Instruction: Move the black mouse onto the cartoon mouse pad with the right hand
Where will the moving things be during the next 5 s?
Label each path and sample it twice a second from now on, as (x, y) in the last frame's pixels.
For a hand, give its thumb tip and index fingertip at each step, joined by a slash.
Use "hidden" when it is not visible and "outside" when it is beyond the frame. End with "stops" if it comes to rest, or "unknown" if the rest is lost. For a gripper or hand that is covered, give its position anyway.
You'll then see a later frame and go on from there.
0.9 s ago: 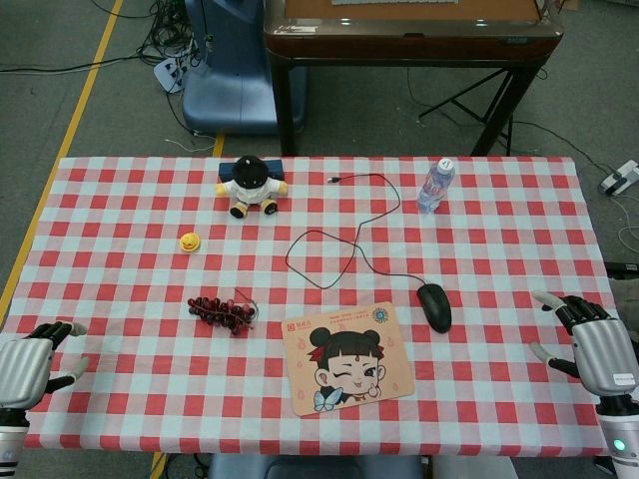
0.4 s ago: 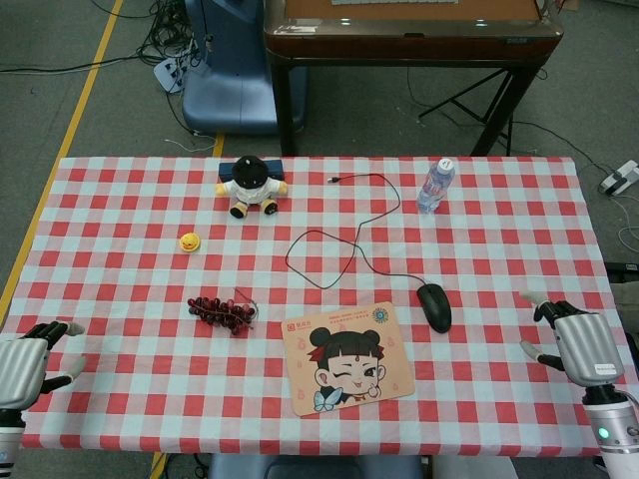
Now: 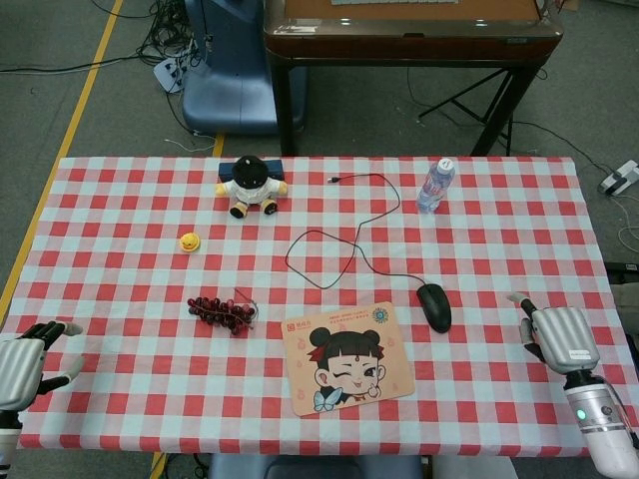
black wired mouse: (434, 307) (434, 307) (434, 307) (430, 309) (420, 312) stops
left robot hand: (82, 358)/(81, 330) (80, 357)/(80, 330) (78, 357)/(77, 330) (77, 357)/(75, 330) (75, 357)/(73, 330) (72, 357)/(69, 330) (68, 356)/(65, 329) (66, 355)/(62, 328) stops
right robot hand: (523, 321)/(508, 296) (500, 319)/(484, 301) (482, 325)/(464, 307) (461, 331)/(446, 314) (448, 337)/(433, 320) (448, 333)/(425, 311) (433, 319)/(413, 295) (419, 313)/(405, 292) (411, 314)/(402, 298) (407, 316)/(404, 301) (405, 314)/(403, 298)

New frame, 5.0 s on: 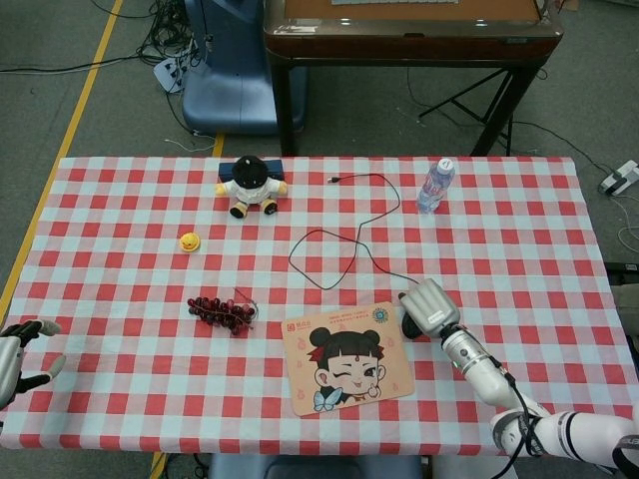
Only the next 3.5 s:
black wired mouse: (416, 314) (397, 324) (374, 338) (351, 349) (341, 354) stops
left robot hand: (64, 356)/(59, 329) (53, 353)/(48, 325) (40, 351)/(32, 323) (31, 350)/(23, 323) (27, 351)/(18, 323) (40, 354)/(33, 326) (58, 357)/(54, 329) (75, 361)/(74, 333)
right robot hand: (405, 314)/(403, 298) (386, 328)/(380, 313) (360, 347)/(351, 333) (338, 362)/(331, 348) (328, 367)/(320, 353) (381, 362)/(374, 339) (450, 355)/(445, 319) (518, 348)/(516, 299)

